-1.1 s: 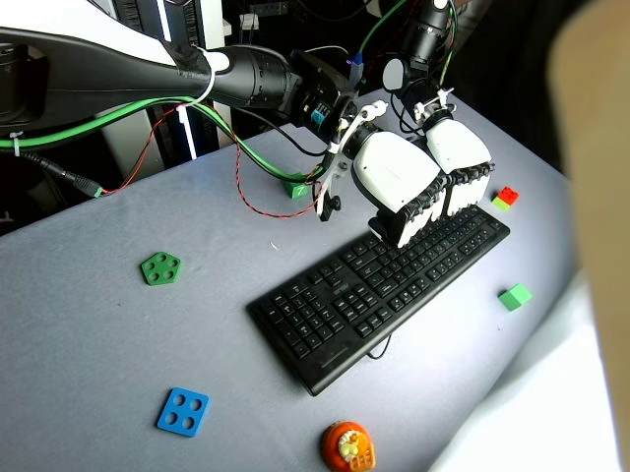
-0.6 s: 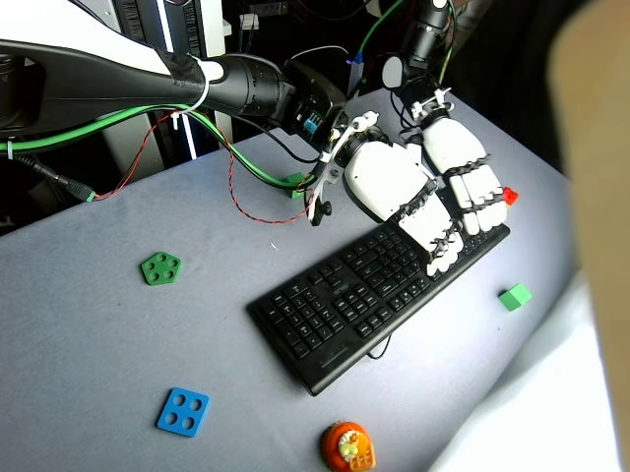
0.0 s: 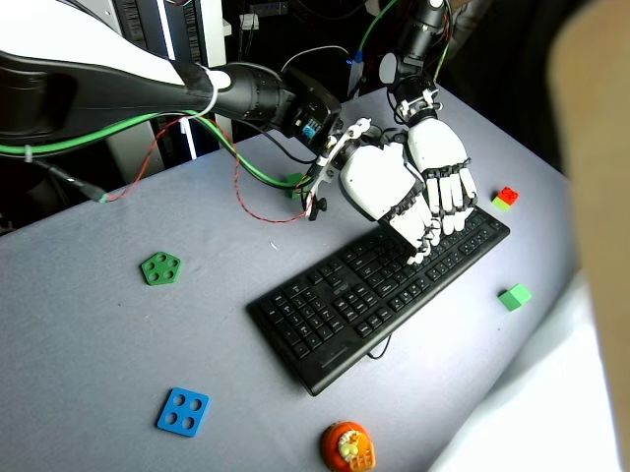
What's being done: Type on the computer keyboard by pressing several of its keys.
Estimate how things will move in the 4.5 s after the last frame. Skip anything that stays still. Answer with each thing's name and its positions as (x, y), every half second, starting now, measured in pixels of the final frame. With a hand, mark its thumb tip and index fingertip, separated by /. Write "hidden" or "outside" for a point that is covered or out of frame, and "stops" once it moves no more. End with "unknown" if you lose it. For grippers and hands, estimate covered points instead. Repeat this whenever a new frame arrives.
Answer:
left white robot hand: (406, 205)/(434, 243) (405, 206)/(431, 244) (404, 207)/(428, 245) (404, 208)/(425, 246) (399, 207)/(423, 248) (395, 205)/(421, 251) (387, 206)/(417, 256) (383, 202)/(415, 253) (378, 201)/(410, 252) (376, 197)/(408, 247)
right white robot hand: (399, 183)/(435, 232) (400, 182)/(437, 232) (402, 182)/(439, 233) (404, 181)/(441, 233) (402, 180)/(441, 233) (401, 179)/(441, 233) (399, 184)/(442, 238) (407, 195)/(460, 245) (414, 196)/(471, 240) (431, 198)/(486, 226)

